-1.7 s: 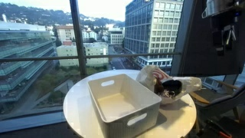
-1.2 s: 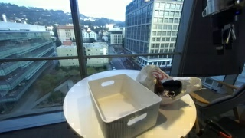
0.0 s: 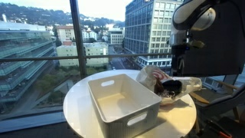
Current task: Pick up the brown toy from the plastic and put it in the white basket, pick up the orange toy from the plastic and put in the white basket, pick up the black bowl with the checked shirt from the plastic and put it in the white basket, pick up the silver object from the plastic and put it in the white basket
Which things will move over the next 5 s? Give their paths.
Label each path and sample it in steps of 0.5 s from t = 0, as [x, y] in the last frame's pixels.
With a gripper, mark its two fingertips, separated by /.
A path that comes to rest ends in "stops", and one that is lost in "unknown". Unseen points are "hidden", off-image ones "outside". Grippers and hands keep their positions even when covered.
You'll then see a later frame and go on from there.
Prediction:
brown plush toy: [158, 88] [158, 88] [159, 89] [159, 90] [166, 87] [174, 83] [158, 69] [139, 54] [118, 101] stops
gripper: [180, 73]/[177, 76] [169, 88]/[166, 91] [160, 85]/[157, 89] [159, 88]/[156, 91] [160, 89]/[160, 90] [179, 80]/[178, 81] [181, 55]/[181, 55] [151, 52]/[151, 54] [129, 61]/[131, 66] [144, 57]/[146, 62] [168, 70]/[168, 72]

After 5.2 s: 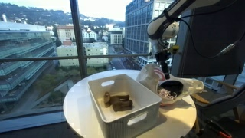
orange plush toy: hidden hidden hidden hidden hidden hidden [180, 86] [176, 64] [155, 57] [145, 70] [134, 83]
gripper: [169, 78]/[169, 79] [165, 88]/[163, 91] [156, 83]/[152, 88] [154, 86]/[151, 92] [154, 89]/[152, 92] [160, 90]/[159, 91] [179, 78]/[179, 79] [176, 52]/[176, 53] [149, 44]/[149, 45] [125, 58]/[126, 62] [134, 54]/[136, 61]

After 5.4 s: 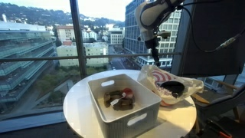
black bowl: [173, 89] [173, 89] [173, 89] [173, 89] [173, 90] [173, 89] [174, 90] [177, 89] [181, 84] [184, 69] [177, 57]
purple checked shirt: [165, 92] [165, 92] [165, 92] [165, 92] [165, 93] [165, 93] [166, 93] [168, 90] [171, 84] [175, 77] [170, 71]
gripper: [158, 61]/[159, 66] [173, 78]/[174, 81] [172, 86]/[172, 88] [173, 88]/[173, 91] [173, 94]/[172, 98] [171, 93]/[168, 98] [171, 97]/[169, 99] [177, 93]/[176, 93] [182, 83]/[182, 83] [191, 66]/[192, 65] [182, 63]/[184, 62]

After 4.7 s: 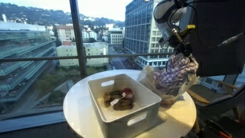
black bowl: [185, 63] [173, 54] [161, 45] [149, 34] [143, 12] [135, 2] [128, 9] [130, 45] [133, 80] [134, 94] [137, 99]
purple checked shirt: [176, 74] [167, 69] [157, 65] [146, 56] [138, 45] [132, 42] [119, 52] [117, 78] [121, 99] [122, 106] [120, 108]
gripper: [190, 63]/[192, 62] [177, 60]/[179, 60] [165, 48]/[166, 48] [147, 38]/[147, 38] [137, 12]/[137, 13] outside outside [125, 50]/[125, 51] [137, 90]/[137, 91] [142, 89]/[144, 93] [159, 67]/[164, 70]

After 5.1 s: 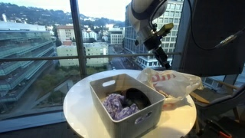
gripper: [165, 66]/[169, 68] [179, 78]/[179, 78] [177, 79]/[177, 80] [179, 89]/[174, 93] [180, 92]/[172, 98] [179, 82]/[170, 86] [173, 85]/[165, 89] [170, 90]/[162, 94] [166, 90]/[159, 94] [162, 89]/[155, 93] [160, 91]/[155, 95]

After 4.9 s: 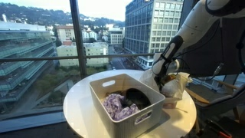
small silver object: hidden hidden hidden hidden hidden hidden hidden hidden hidden [170, 89] [165, 79]
gripper: [160, 91]/[154, 95] [158, 92]/[155, 94] [159, 91]/[153, 96] [159, 92]/[153, 96] [160, 92]/[154, 97] [160, 93]/[154, 98] [160, 95]/[155, 99] [158, 96]/[157, 97] [160, 95]/[158, 97] [172, 87]/[171, 89] [164, 73]/[163, 76]

